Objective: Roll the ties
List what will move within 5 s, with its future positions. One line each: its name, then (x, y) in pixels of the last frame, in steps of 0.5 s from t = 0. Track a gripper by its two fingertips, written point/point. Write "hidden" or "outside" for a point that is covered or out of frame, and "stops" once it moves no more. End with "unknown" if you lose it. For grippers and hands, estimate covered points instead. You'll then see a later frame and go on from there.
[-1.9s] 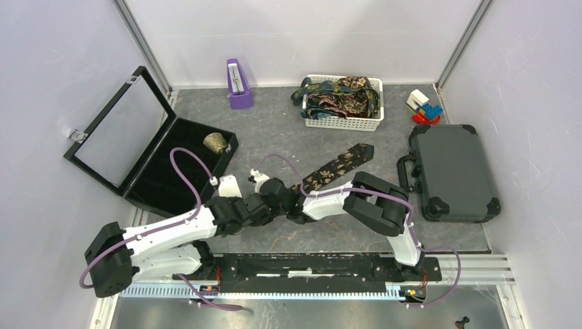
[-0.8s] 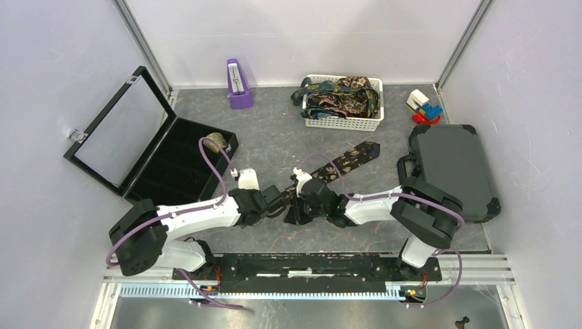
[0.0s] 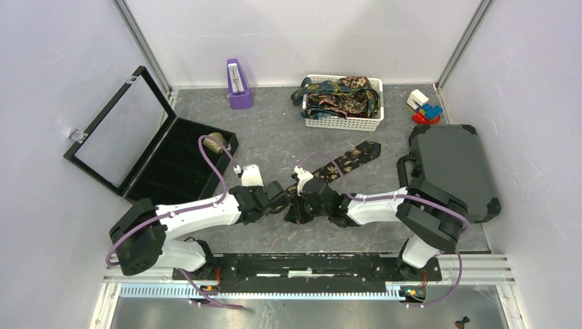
robot's left gripper: (256, 207)/(263, 205) (259, 206)/(259, 206) (258, 208)/(258, 208) (258, 207)/(258, 207) (257, 208)/(257, 208) (256, 209)/(256, 209) (240, 211)/(252, 206) (232, 216)/(244, 210) (237, 217)/(247, 211) (240, 218)/(250, 211) (246, 214)/(251, 210)
robot's right gripper: (286, 218)/(287, 217) (286, 218)/(287, 218) (277, 210)/(278, 210) (269, 207)/(271, 206) (262, 205)/(266, 204) stops

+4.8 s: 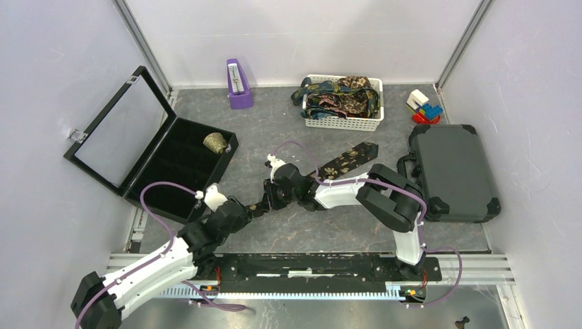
dark floral tie: (320, 176) (319, 177) (317, 178) (314, 180) (312, 180) (310, 181) stops
robot's left gripper: (243, 216)/(251, 211) (247, 213)/(250, 210) (242, 215)/(246, 213) (240, 217)/(243, 215) (239, 216)/(242, 215) (235, 216)/(239, 214) stops
robot's right gripper: (261, 206)/(263, 206) (261, 206)/(263, 205) (261, 203)/(264, 202) (258, 207)/(261, 206) (253, 214)/(255, 213) (248, 215)/(250, 214) (256, 203)/(258, 203) (265, 205)/(266, 204) (265, 208)/(266, 208) (250, 215)/(252, 215) (245, 215)/(246, 214)

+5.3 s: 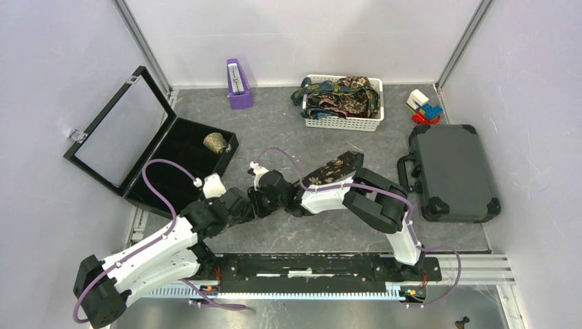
robot's left gripper: (231, 215)/(235, 214) (232, 214)/(236, 212) (236, 213)/(239, 212) (238, 211)/(242, 210) (244, 209)/(248, 209) (253, 209)/(256, 209) (255, 208)/(258, 209) (256, 208)/(263, 208) (262, 205)/(274, 205) (261, 198)/(277, 196) (230, 206)/(252, 200)
robot's right gripper: (244, 216)/(245, 215) (243, 215)/(244, 215) (252, 218)/(254, 217) (275, 213)/(276, 213) (301, 203)/(302, 203) (309, 205)/(311, 204) (310, 205)/(311, 204) (310, 205)/(311, 204) (310, 205)/(311, 204) (305, 201)/(306, 200) (278, 200)/(283, 199)

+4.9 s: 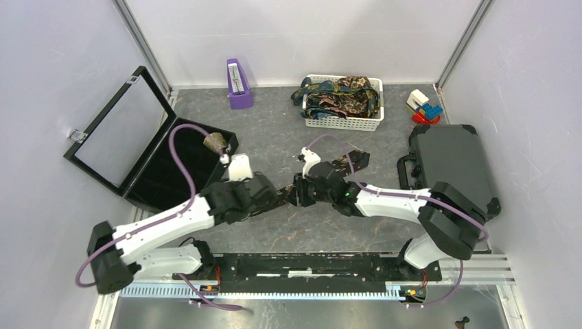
robot's left gripper: (240, 199)/(260, 194) (229, 211)/(250, 203) (231, 213)/(250, 206) (231, 215)/(250, 208) (232, 214)/(250, 207) (233, 208)/(250, 200) (239, 204)/(252, 197) (242, 203)/(253, 197) (246, 202)/(255, 197) (251, 199)/(254, 198) (253, 205)/(256, 203)
robot's right gripper: (287, 199)/(290, 198) (263, 206)/(271, 203) (260, 207)/(266, 205) (257, 205)/(261, 203) (260, 202)/(264, 201) (263, 199)/(266, 198) (264, 198)/(267, 197) (264, 198)/(267, 198) (264, 199)/(268, 198) (264, 199)/(267, 198) (270, 193)/(274, 191)

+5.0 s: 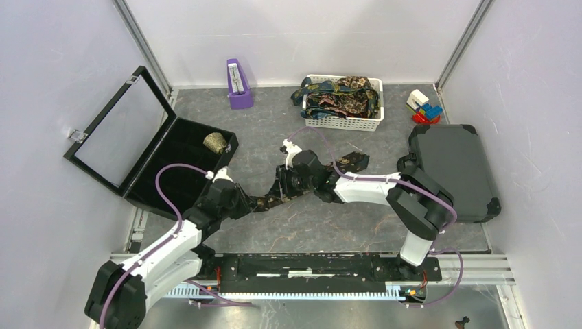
dark floral tie: (311, 184) (310, 187) (311, 194) stops
robot's right gripper: (271, 192)/(276, 190) (290, 184)/(295, 183) (300, 186)/(304, 186) (302, 189)/(306, 188) (279, 199)/(282, 198) (266, 203)/(269, 201) (260, 207)/(263, 205) (259, 207)/(261, 205) (262, 205)/(265, 204) (264, 207)/(267, 206) (271, 206)/(274, 205)

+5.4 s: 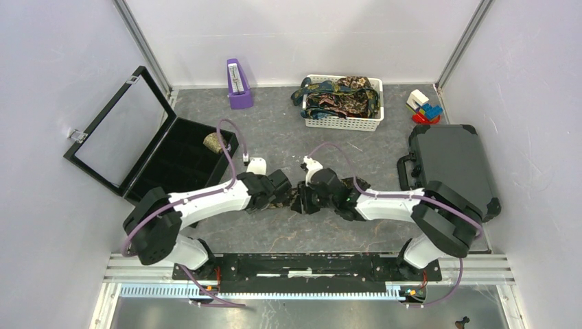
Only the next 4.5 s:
robot's left gripper: (245, 201)/(250, 201) (252, 198)/(256, 199) (259, 197)/(263, 197) (262, 198)/(267, 199) (268, 197)/(279, 198) (274, 191)/(291, 191) (260, 189)/(271, 188) (255, 212)/(256, 212) (262, 210)/(262, 210) (265, 207)/(265, 207)
robot's right gripper: (292, 207)/(295, 206) (308, 206)/(311, 206) (314, 205)/(317, 204) (315, 204)/(318, 204) (316, 204)/(319, 203) (315, 203)/(318, 202) (297, 188)/(302, 187) (268, 174)/(274, 172) (266, 182)/(271, 180) (268, 179)/(273, 178)

